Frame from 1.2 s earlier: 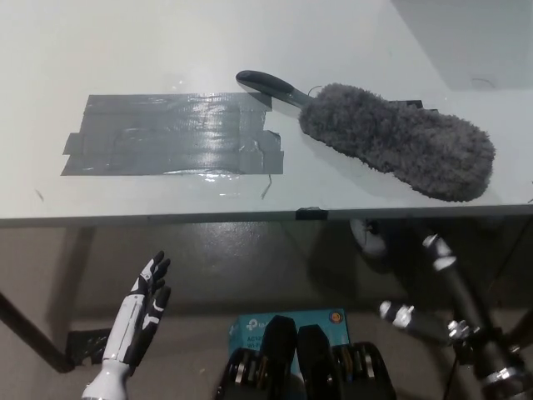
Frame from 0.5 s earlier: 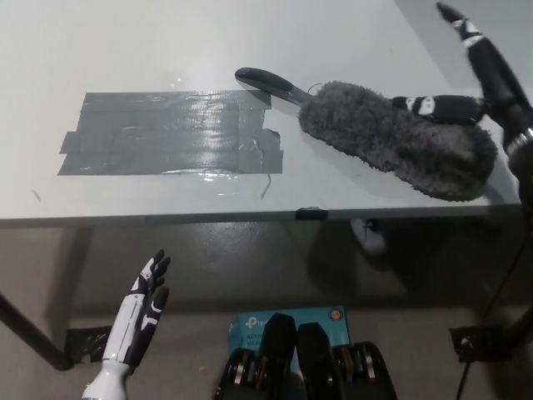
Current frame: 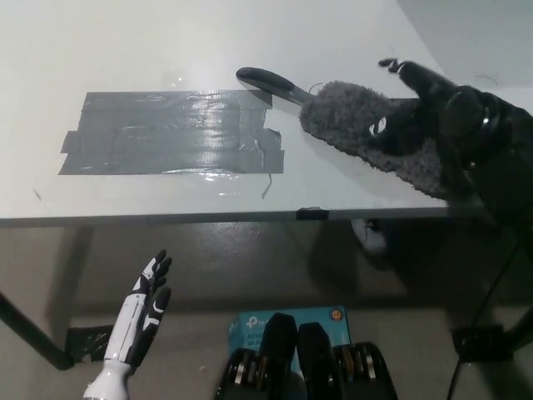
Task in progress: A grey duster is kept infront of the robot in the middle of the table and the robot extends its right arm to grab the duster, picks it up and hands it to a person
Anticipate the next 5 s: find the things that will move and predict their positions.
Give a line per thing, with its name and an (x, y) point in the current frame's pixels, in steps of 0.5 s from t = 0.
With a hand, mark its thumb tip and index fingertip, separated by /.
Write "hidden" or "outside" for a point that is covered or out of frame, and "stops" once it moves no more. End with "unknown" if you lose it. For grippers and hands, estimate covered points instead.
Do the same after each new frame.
grey fluffy duster: (384, 135) (386, 135) (387, 137) (387, 135) (393, 127) (393, 123) (387, 107) (373, 98) (358, 141) (355, 167) (355, 145)
left robot hand: (167, 288)/(164, 250) (174, 289)/(166, 250) (175, 292)/(168, 252) (181, 293)/(172, 254) (184, 293)/(170, 253) (185, 293)/(170, 254) (186, 294)/(170, 255) (187, 297)/(171, 257) stops
right robot hand: (366, 136)/(379, 63) (353, 173)/(379, 109) (354, 173)/(386, 112) (361, 164)/(391, 111) (386, 150)/(400, 107) (393, 142)/(405, 101) (386, 117)/(403, 86) (368, 96)/(393, 85) (355, 132)/(380, 129) (353, 156)/(377, 157) (366, 169)/(384, 141)
human hand: outside outside outside outside outside outside outside outside outside (332, 66)/(307, 80) (338, 46)/(314, 62)

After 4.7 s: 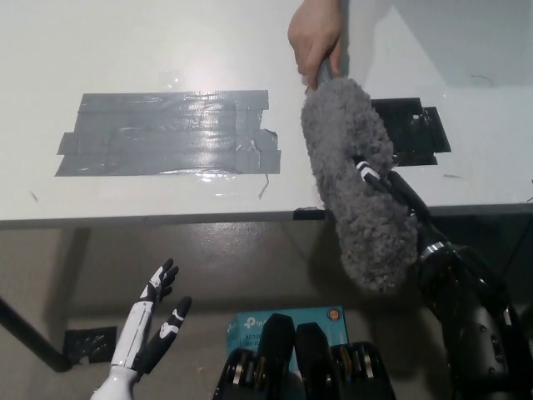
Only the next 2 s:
grey fluffy duster: (356, 171) (354, 127) hidden hidden hidden
right robot hand: (356, 159)/(379, 162) (373, 175)/(388, 127) (369, 207)/(394, 157) (372, 257)/(397, 209) (380, 304)/(396, 258)
human hand: (336, 74)/(313, 88) (340, 28)/(314, 45) outside outside outside

